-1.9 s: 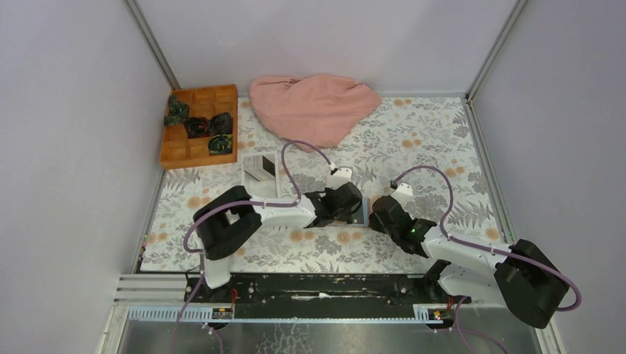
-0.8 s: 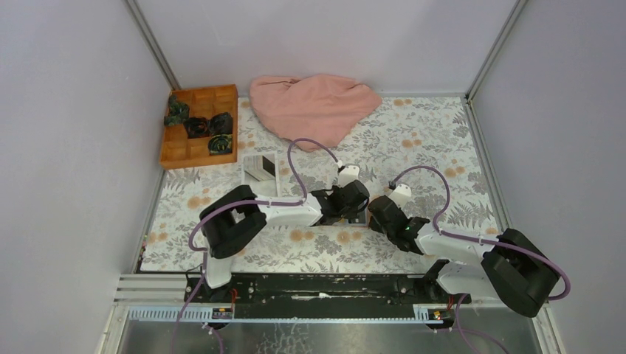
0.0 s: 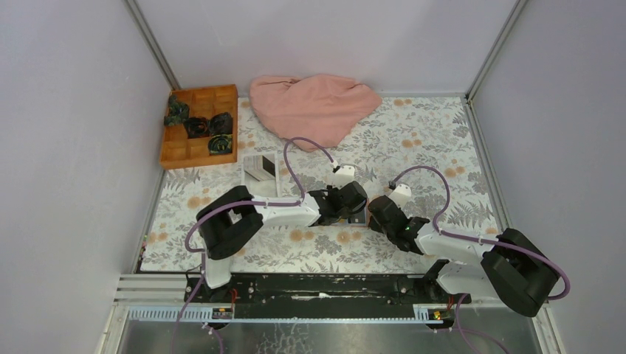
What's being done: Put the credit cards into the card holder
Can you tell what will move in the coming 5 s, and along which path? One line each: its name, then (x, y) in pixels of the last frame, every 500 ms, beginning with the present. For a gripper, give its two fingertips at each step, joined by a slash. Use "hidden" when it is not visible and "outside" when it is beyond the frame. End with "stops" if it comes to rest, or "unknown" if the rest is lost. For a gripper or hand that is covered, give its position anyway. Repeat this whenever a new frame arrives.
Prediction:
robot's left gripper: (345, 205)/(345, 205) (344, 207)/(344, 207) (346, 208)/(346, 208) (346, 208)/(346, 208) (343, 206)/(343, 206) (340, 196)/(341, 196) (303, 198)/(326, 197) (301, 200)/(326, 197) (295, 198)/(321, 194) (299, 210)/(324, 206) (306, 209)/(331, 206)
robot's right gripper: (372, 217)/(372, 217) (372, 217)/(372, 217) (371, 217)/(371, 217) (371, 217)/(371, 217) (371, 217)/(371, 217) (371, 217)/(371, 217) (370, 215)/(374, 217) (368, 214)/(377, 216) (367, 213)/(377, 215) (362, 217)/(373, 219) (356, 214)/(366, 217)

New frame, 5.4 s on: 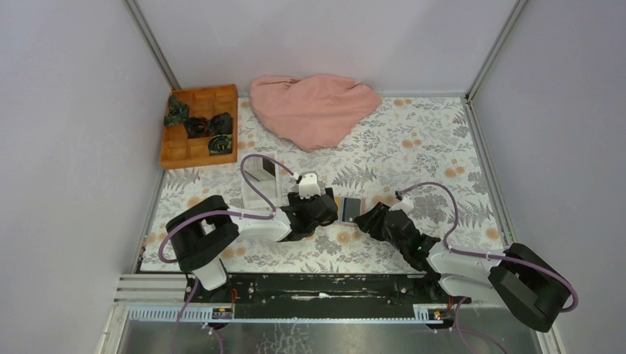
robot's left gripper: (308, 208)/(332, 205) (311, 208)/(333, 206) (315, 207)/(336, 205) (318, 207)/(338, 204) (318, 207)/(338, 204) (318, 207)/(338, 204) (317, 207)/(338, 204) (316, 206)/(338, 200) (322, 205)/(342, 199) (325, 207)/(343, 200) (319, 212)/(336, 206)
robot's right gripper: (356, 218)/(365, 223) (355, 218)/(364, 222) (353, 212)/(360, 216) (351, 216)/(358, 220) (352, 215)/(357, 218) (353, 213)/(357, 216) (354, 213)/(355, 214) (356, 211)/(357, 212) (357, 211)/(357, 211) (357, 210)/(357, 210) (353, 217)/(353, 217)

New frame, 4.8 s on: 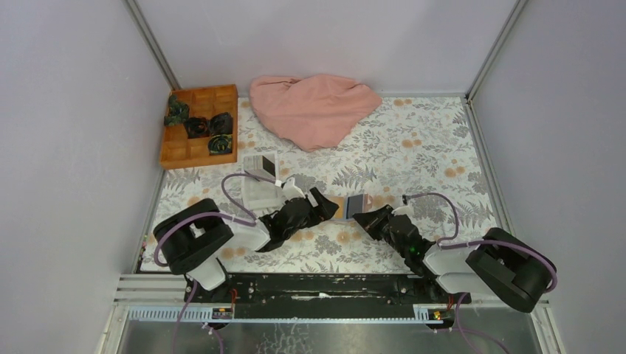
black credit card: (355, 206) (349, 208) (345, 208) (343, 207) (341, 206) hidden hidden hidden hidden hidden hidden
robot's left gripper: (320, 211)/(337, 204) (321, 213)/(337, 206) (320, 212)/(338, 208) (324, 212)/(343, 210) (331, 209)/(350, 208) (339, 209)/(358, 209) (344, 211)/(364, 212) (345, 209)/(365, 208) (346, 211)/(365, 209) stops
robot's right gripper: (355, 215)/(355, 215) (349, 218)/(349, 218) (347, 218)/(347, 218) (345, 220)/(345, 220) (344, 220)/(344, 221) (344, 221)/(344, 221) (342, 220)/(344, 222) (341, 219)/(344, 222) (343, 221)/(347, 225) (344, 221)/(349, 226) (346, 224)/(352, 229)

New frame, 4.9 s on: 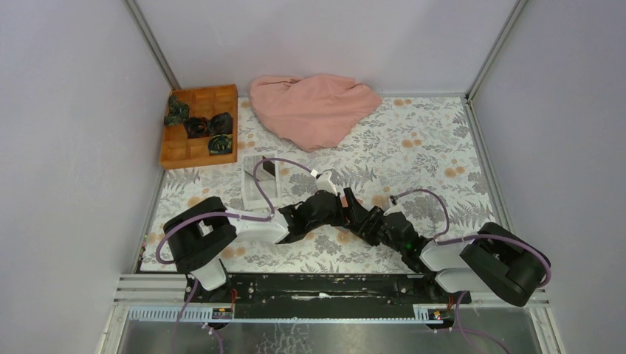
robot's left gripper: (348, 213)/(367, 212) (349, 215)/(367, 213) (345, 219)/(364, 218) (344, 221)/(363, 219) (344, 222)/(362, 220) (342, 224)/(358, 219) (340, 222)/(357, 217) (328, 207)/(347, 203) (322, 214)/(339, 211) (327, 215)/(342, 214) (331, 215)/(343, 214)
robot's right gripper: (346, 224)/(352, 228) (348, 226)/(354, 230) (351, 225)/(358, 230) (353, 226)/(360, 231) (357, 225)/(363, 229) (362, 220)/(366, 225) (365, 220)/(369, 225) stops

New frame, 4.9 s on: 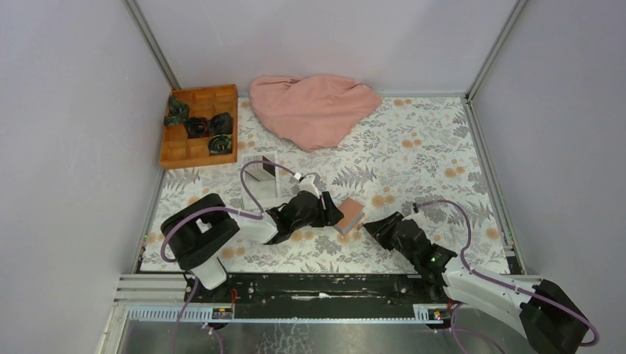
robot's right gripper: (365, 225)/(368, 228) (364, 224)/(366, 227) (364, 220)/(366, 223) (369, 222)/(373, 226) (371, 224)/(376, 230) (370, 226)/(375, 232) (372, 225)/(376, 230) (369, 219)/(373, 223) (370, 217)/(374, 221) (369, 212)/(372, 216) (363, 211)/(367, 215)

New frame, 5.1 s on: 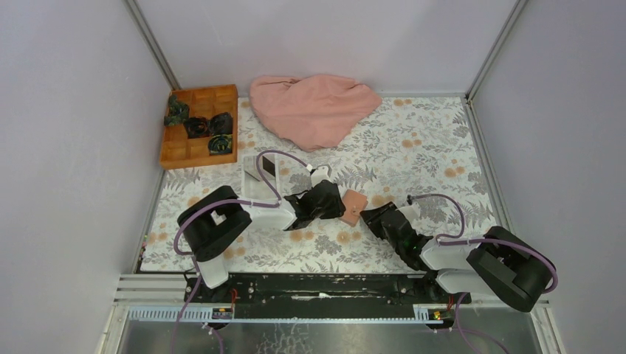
robot's right gripper: (362, 211)/(366, 216) (360, 212)/(364, 216) (359, 211)/(363, 215) (359, 210)/(363, 214) (359, 208)/(362, 212) (357, 204)/(361, 208) (356, 201)/(360, 206) stops

